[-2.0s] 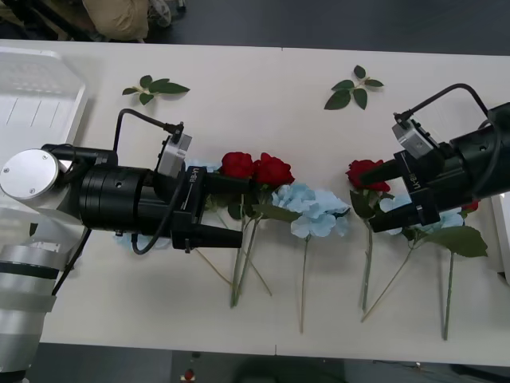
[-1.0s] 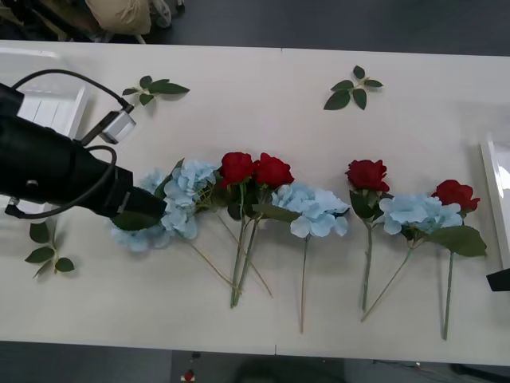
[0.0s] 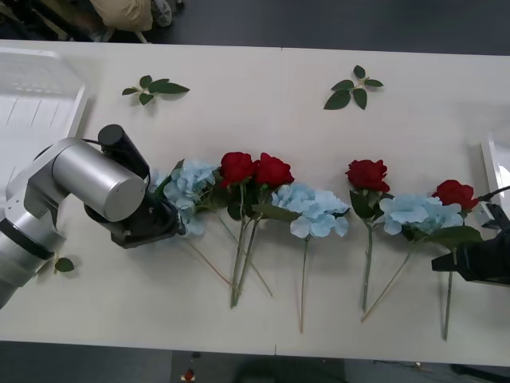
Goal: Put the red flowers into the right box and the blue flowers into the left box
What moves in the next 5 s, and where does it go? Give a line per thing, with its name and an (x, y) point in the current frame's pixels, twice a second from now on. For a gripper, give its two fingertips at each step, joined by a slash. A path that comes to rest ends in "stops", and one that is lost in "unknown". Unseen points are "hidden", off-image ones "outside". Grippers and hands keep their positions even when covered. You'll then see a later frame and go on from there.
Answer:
blue hydrangea: (162, 235) (159, 233) (134, 199) (143, 180) (151, 160) (151, 164) (158, 163) (156, 156) (129, 131) (102, 105) (122, 101)
blue hydrangea: (204, 209) (204, 209) (185, 207) (181, 197) (177, 188) (177, 188) (178, 190) (177, 194) (147, 175) (117, 156) (134, 154)
blue hydrangea: (419, 238) (418, 238) (417, 239) (456, 207) (496, 176) (478, 174) (490, 185) (486, 188) (485, 189) (483, 190) (478, 191)
red rose: (453, 239) (451, 239) (453, 239) hidden hidden (506, 136) (508, 164) stops
robot's left gripper: (182, 230)/(140, 241) (174, 231)/(163, 234) (138, 212)/(138, 212) (124, 158)/(124, 158) (142, 164)/(104, 151) (148, 173)/(111, 160) (167, 198)/(147, 184) (152, 183)/(152, 183) (13, 76)/(13, 76) outside (120, 124)/(120, 124)
robot's right gripper: (437, 267)/(477, 273) (435, 262)/(465, 267) (446, 260)/(446, 260) (474, 213)/(475, 213) outside outside outside outside (496, 203)/outside (481, 219)/outside (474, 209)/(492, 192)

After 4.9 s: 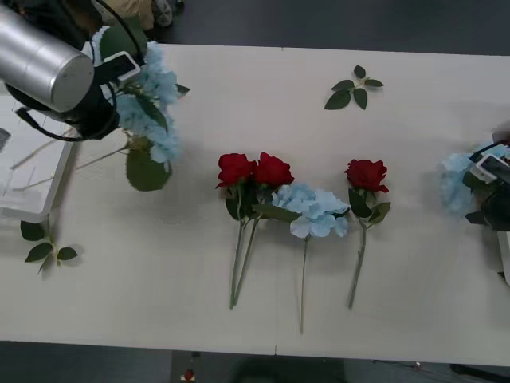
blue hydrangea: (112, 89) (162, 146) (157, 145) (158, 144) (159, 144) (162, 145) (164, 146) (165, 146) (41, 56) (10, 72) (12, 79)
blue hydrangea: (124, 147) (177, 184) (176, 180) (176, 180) (176, 181) (175, 184) (174, 187) (174, 189) (46, 110) (18, 124) (15, 131)
blue hydrangea: (481, 190) (470, 193) (449, 184) (432, 156) (407, 136) (368, 128) (330, 120) (287, 134) (277, 134) (279, 131) (282, 129)
robot's left gripper: (100, 115)/(100, 115) (168, 178)/(157, 170) (152, 158)/(117, 138) (141, 175)/(112, 151) (155, 181)/(128, 157) (159, 173)/(142, 157) (155, 174)/(154, 173) (155, 171)/(155, 171) outside outside outside
robot's right gripper: (472, 216)/(494, 193) (482, 196)/(482, 196) (451, 188)/(451, 188) (454, 164)/(454, 163) (380, 145)/(380, 145) (316, 123)/(316, 123) (318, 125)/(318, 124) (300, 140)/(300, 139) (291, 140)/(291, 140) stops

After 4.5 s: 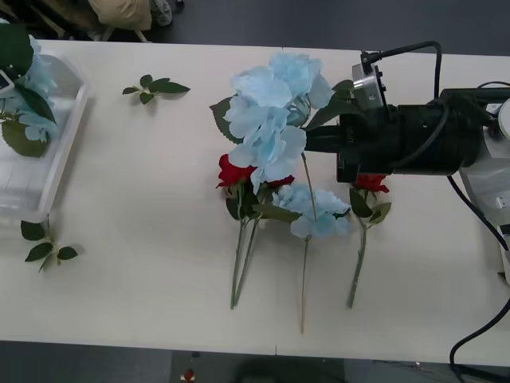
blue hydrangea: (10, 72) (12, 79) (14, 87) (16, 94) stops
blue hydrangea: (18, 124) (15, 131) (12, 137) (10, 144) stops
red rose: (237, 211) (241, 212) (244, 213) (248, 214) (241, 215) (235, 215) stops
blue hydrangea: (306, 233) (308, 234) (309, 234) (311, 235) (314, 238) (316, 241) stops
blue hydrangea: (279, 131) (282, 129) (284, 127) (287, 124) (288, 123) (290, 121) (266, 110) (119, 84) (19, 100) (27, 140) (30, 148)
robot's left gripper: outside outside (154, 150)/(131, 117) (267, 186)/(251, 173) (319, 188)/(305, 167) (342, 181)/(341, 180) (341, 178)/(341, 178) (142, 137)/(142, 137) outside outside (181, 160)/(154, 136)
robot's right gripper: (291, 137)/(291, 136) (291, 137)/(291, 137) (292, 135)/(292, 134) (294, 132)/(294, 131) (294, 132)/(294, 132) (304, 130)/(304, 130) (297, 141)/(303, 115) (322, 184)/(322, 140) (384, 237)/(396, 211) (372, 203)/(403, 201) (354, 201)/(387, 200)

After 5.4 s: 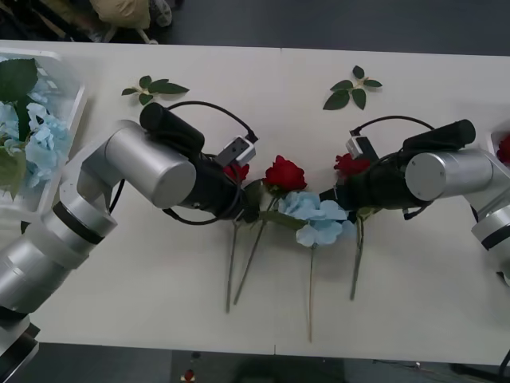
red rose: (235, 215) (237, 219) (212, 169) (274, 105) (364, 73) (407, 67) (413, 70) (408, 69) (403, 67) (401, 66) (415, 70)
red rose: (357, 210) (351, 201) hidden hidden hidden hidden hidden hidden hidden hidden hidden
robot's left gripper: (249, 208)/(220, 182) (254, 237)/(230, 217) (220, 195)/(220, 195) (278, 109)/(278, 109) (383, 71)/(382, 70) (422, 81)/(421, 81) (426, 81)/(425, 81) (426, 81)/(425, 81) (412, 83)/(411, 82) (411, 87)/(403, 81) (410, 101)/(365, 68)
robot's right gripper: (323, 199)/(355, 192) (339, 182)/(343, 181) (448, 149)/(448, 149) outside outside (500, 165)/outside (474, 174)/outside (384, 159)/(423, 142) (345, 137)/(361, 127) (351, 133)/(352, 132) (364, 129)/(365, 129)

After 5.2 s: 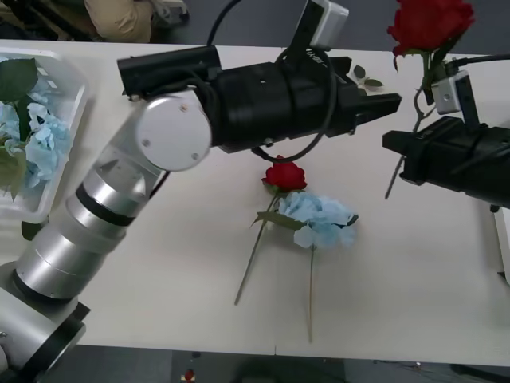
red rose: (272, 211) (272, 211) (272, 211) (268, 207) (259, 198) (269, 117) (359, 62) (371, 54) (369, 52) (369, 52) (363, 49)
blue hydrangea: (313, 243) (313, 243) (313, 243) (318, 251) (329, 271) (333, 279) stops
robot's left gripper: (393, 97)/(351, 64) (218, 192)/(199, 173) (261, 247)/(233, 221) (276, 251)/(261, 232) (261, 235)/(261, 235) (221, 132)/(221, 131) (359, 88)/(358, 88) (376, 76)/(375, 76) (375, 72)/(375, 72) (375, 72)/(375, 72) (382, 75)/(369, 70)
robot's right gripper: (388, 138)/(389, 138) outside outside outside (473, 203)/outside (397, 250)/(440, 248) (342, 267)/(379, 254) (390, 235)/(425, 213) (354, 204)/(383, 176) (317, 156)/(340, 134) (327, 144)/(327, 143)

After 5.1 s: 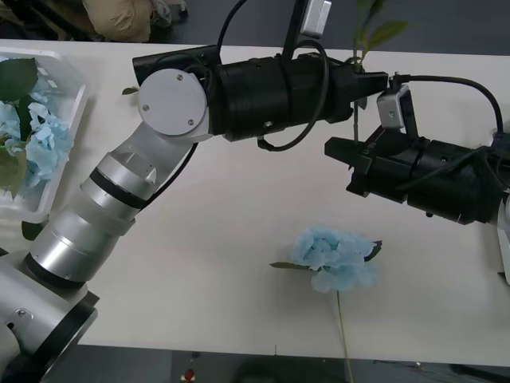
red rose: (361, 48) (380, 60) (478, 86) hidden hidden hidden hidden hidden hidden hidden hidden
robot's left gripper: (386, 76)/(365, 69) (364, 74)/(328, 63) (210, 142)/(202, 117) (241, 209)/(235, 170) (248, 208)/(242, 169) stops
robot's right gripper: (327, 144)/(327, 143) (349, 154)/(350, 154) (492, 202)/(493, 202) outside outside outside (464, 261)/(508, 248) (386, 309)/(415, 277) (349, 299)/(374, 271) (331, 310)/(360, 292) (318, 305)/(342, 291)

